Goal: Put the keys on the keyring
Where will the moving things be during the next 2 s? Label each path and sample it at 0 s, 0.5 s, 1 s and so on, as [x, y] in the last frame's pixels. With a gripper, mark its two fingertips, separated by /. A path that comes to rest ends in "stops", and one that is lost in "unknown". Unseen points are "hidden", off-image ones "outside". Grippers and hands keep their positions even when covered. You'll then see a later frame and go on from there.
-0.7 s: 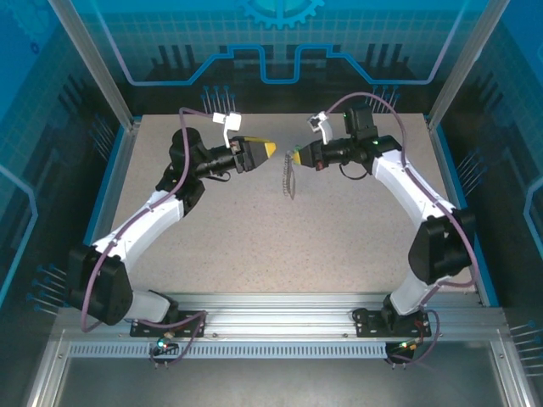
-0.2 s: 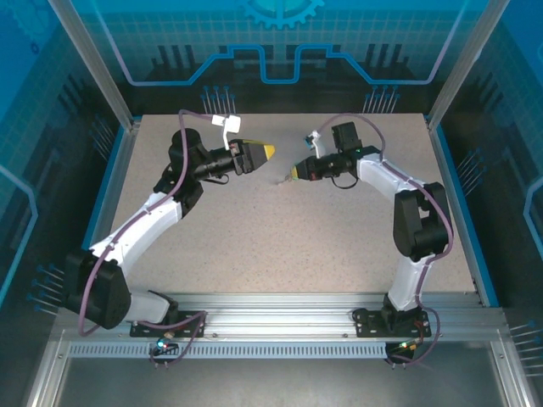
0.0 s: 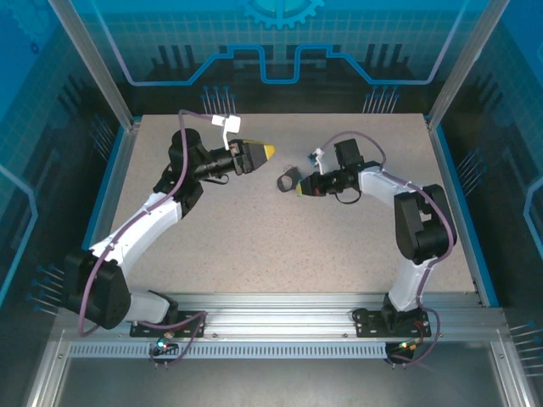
grey metal keyring holder: [289, 179] [292, 191] [291, 202] stops
key with green tag: [300, 191] [302, 213] [296, 234] stops
robot's left gripper: [267, 146]/[273, 149] [267, 151]/[274, 153] [265, 154]/[276, 158] [220, 161]/[245, 166] [167, 190]/[198, 187]
robot's right gripper: [298, 191]/[298, 191] [301, 213]/[302, 213] [303, 231]/[319, 230] [345, 183]/[372, 186] [375, 193]/[405, 199]

